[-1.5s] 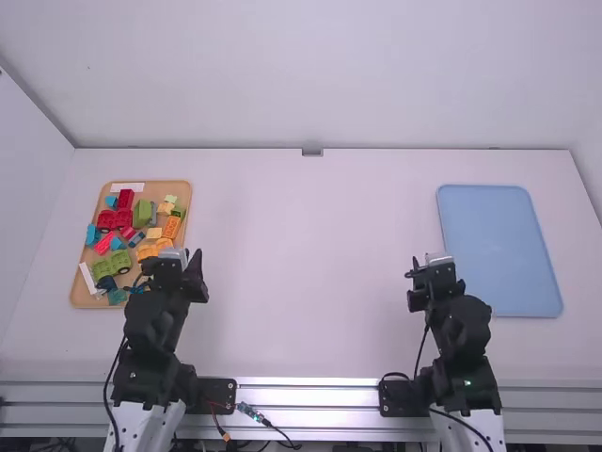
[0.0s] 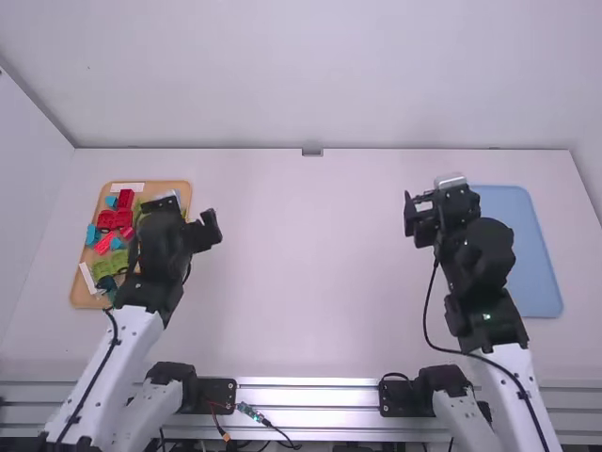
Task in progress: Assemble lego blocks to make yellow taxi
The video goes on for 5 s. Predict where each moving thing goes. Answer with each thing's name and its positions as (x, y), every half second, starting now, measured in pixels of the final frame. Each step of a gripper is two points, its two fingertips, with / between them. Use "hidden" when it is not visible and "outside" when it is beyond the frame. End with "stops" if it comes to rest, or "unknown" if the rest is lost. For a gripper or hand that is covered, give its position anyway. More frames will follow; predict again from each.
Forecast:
robot's left gripper: (175, 223)/(212, 212) (174, 241)/(208, 221) (158, 251)/(187, 221) (143, 258)/(161, 221) (117, 270)/(136, 233) (104, 270)/(132, 240) (106, 257)/(138, 231) (101, 249)/(138, 231) (97, 239)/(136, 230) (98, 236)/(137, 234) (97, 229)/(135, 233)
robot's right gripper: (406, 192)/(448, 181) (404, 185)/(451, 176) (394, 193)/(438, 184) stops

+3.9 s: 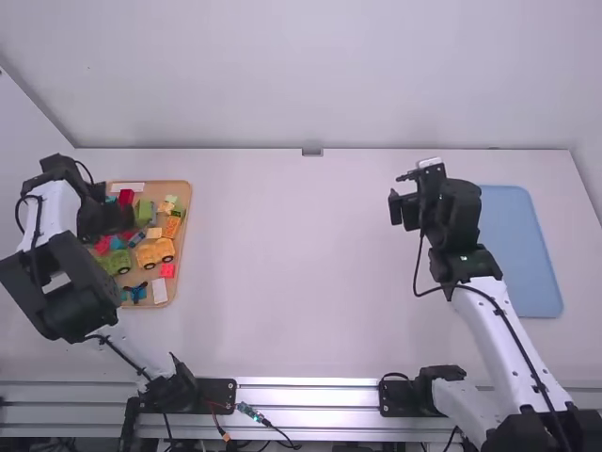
robot's left gripper: (96, 238)/(135, 228) (98, 237)/(137, 234) (96, 229)/(135, 232) (100, 229)/(135, 240) (100, 221)/(131, 239) (105, 219)/(133, 240) (125, 234)/(144, 260) (139, 245)/(154, 273) (142, 241)/(156, 269) (140, 244)/(156, 271) (142, 250)/(153, 270)
robot's right gripper: (393, 190)/(437, 178) (392, 192)/(436, 179) (392, 194)/(436, 181) (389, 192)/(432, 179) (388, 193)/(431, 181) (388, 194)/(431, 181) (383, 195)/(425, 181) (377, 197)/(419, 181) stops

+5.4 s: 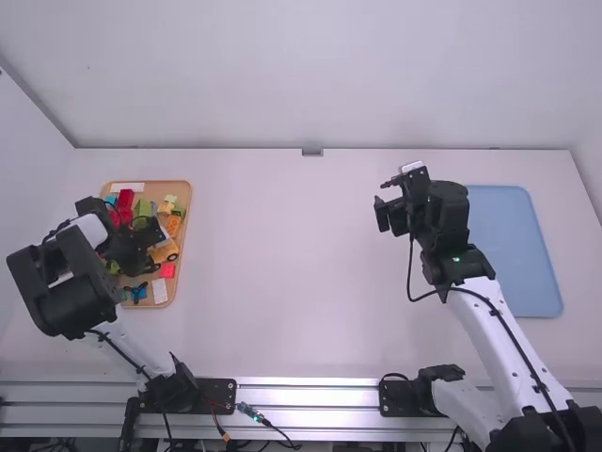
yellow wheeled car base: (160, 252) (159, 249) (163, 226) (232, 244) (288, 268) (305, 277) (300, 276) (295, 275) stops
robot's left gripper: (144, 254)/(153, 268) (143, 251)/(153, 265) (148, 233)/(161, 243) (224, 224)/(231, 239) (277, 260)/(277, 279) (291, 265)/(290, 285) (286, 260)/(287, 295) (265, 219)/(271, 254) (134, 178)/(173, 174) (140, 225)/(156, 195) (137, 230)/(148, 195)

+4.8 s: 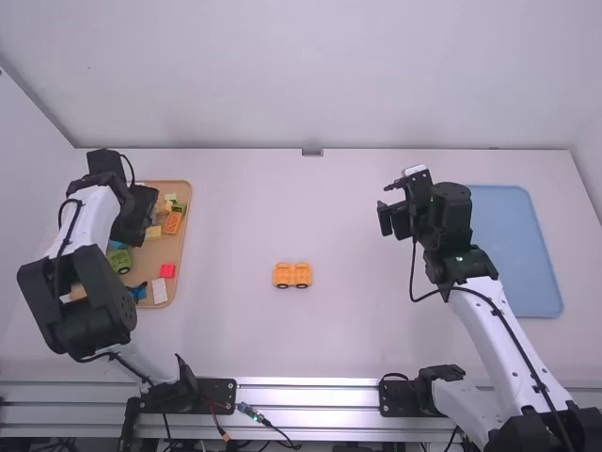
robot's left gripper: (141, 238)/(152, 205) (141, 232)/(154, 200) (147, 240)/(158, 211) (151, 244)/(159, 221) (155, 243)/(158, 233) (150, 232)/(151, 229) (154, 228)/(157, 222) (215, 237)/(219, 230) (238, 270)/(240, 262) (242, 277)/(243, 269) (245, 285)/(246, 272)

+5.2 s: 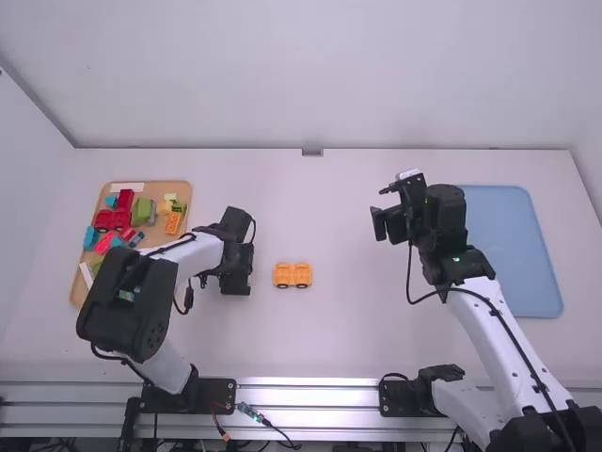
robot's left gripper: (245, 291)/(248, 264) (239, 266)/(262, 237) (249, 221)/(278, 236) (244, 234)/(254, 268) (239, 253)/(246, 289) (240, 257)/(245, 289) (242, 263)/(244, 285) (244, 268)/(245, 285) (245, 271)/(247, 287) (246, 272)/(247, 283) (247, 271)/(248, 279)
robot's right gripper: (371, 208)/(412, 193) (371, 209)/(411, 194) (366, 221)/(404, 203) (326, 256)/(341, 221) (306, 280)/(313, 245) (297, 290)/(301, 255) stops

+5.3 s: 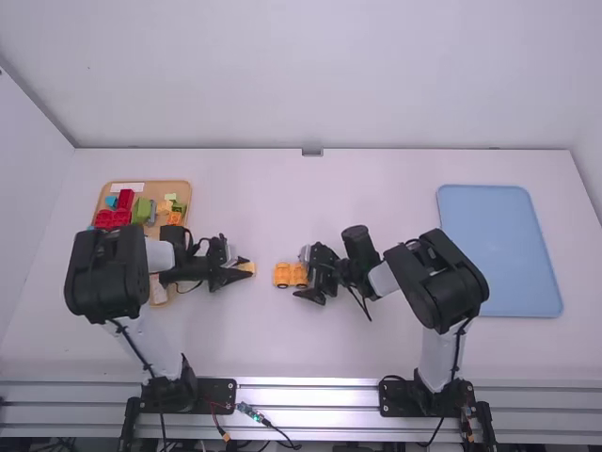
small pale yellow brick: (246, 268) (261, 271) (276, 273) (284, 276) (289, 277) stops
robot's left gripper: (250, 263)/(252, 271) (261, 261)/(262, 270) (286, 268)/(285, 277) (288, 273)/(287, 281) (295, 272)/(294, 281) (295, 271)/(294, 279) (296, 270)/(295, 282) (286, 258)/(287, 275) (293, 270)/(293, 270) stops
robot's right gripper: (294, 292)/(298, 257) (289, 289)/(294, 255) (289, 287)/(291, 268) (296, 289)/(297, 270) stops

